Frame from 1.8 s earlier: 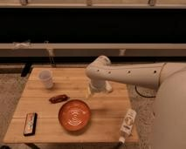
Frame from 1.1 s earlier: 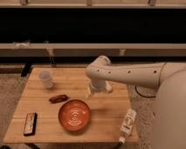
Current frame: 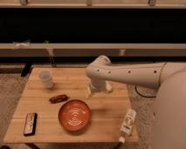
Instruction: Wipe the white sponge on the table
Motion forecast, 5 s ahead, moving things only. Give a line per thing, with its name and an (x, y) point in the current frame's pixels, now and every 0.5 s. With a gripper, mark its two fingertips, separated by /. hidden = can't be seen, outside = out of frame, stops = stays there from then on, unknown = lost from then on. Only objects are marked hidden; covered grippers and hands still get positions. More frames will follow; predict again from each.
white sponge: (106, 87) (106, 87) (106, 87) (106, 87) (106, 87) (107, 87) (108, 87) (108, 86) (106, 85) (101, 85) (96, 85)
robot's right gripper: (105, 94)/(87, 100) (105, 91)/(87, 98) (105, 81)/(89, 87) (106, 81)/(91, 87) (108, 80)/(94, 85) (109, 81)/(97, 85) (106, 83)/(103, 84) (106, 83)/(105, 83) (105, 79)/(104, 79) (98, 76)/(97, 77) (92, 81)/(91, 81)

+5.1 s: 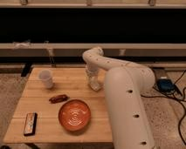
white sponge: (95, 85) (99, 86) (106, 84) (105, 81) (99, 81) (94, 85) (95, 89) (103, 90) (107, 86) (106, 83) (103, 82)
robot's right gripper: (91, 82)/(91, 82) (95, 84)/(95, 84) (104, 80)/(103, 81) (103, 78)/(102, 78) (96, 77)/(95, 77) (90, 82)/(89, 82) (90, 86)/(89, 87) (99, 87)/(98, 87) (105, 83)/(104, 83) (101, 79)/(100, 79) (99, 79)/(98, 80)

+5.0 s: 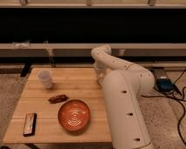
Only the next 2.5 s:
white sponge: (103, 82) (94, 84) (96, 89) (102, 87) (100, 86) (97, 86)
robot's right gripper: (99, 79)/(98, 80) (90, 82)/(89, 83) (91, 87)/(90, 87) (100, 82)/(93, 85) (104, 76)/(90, 82) (102, 74)/(89, 81)

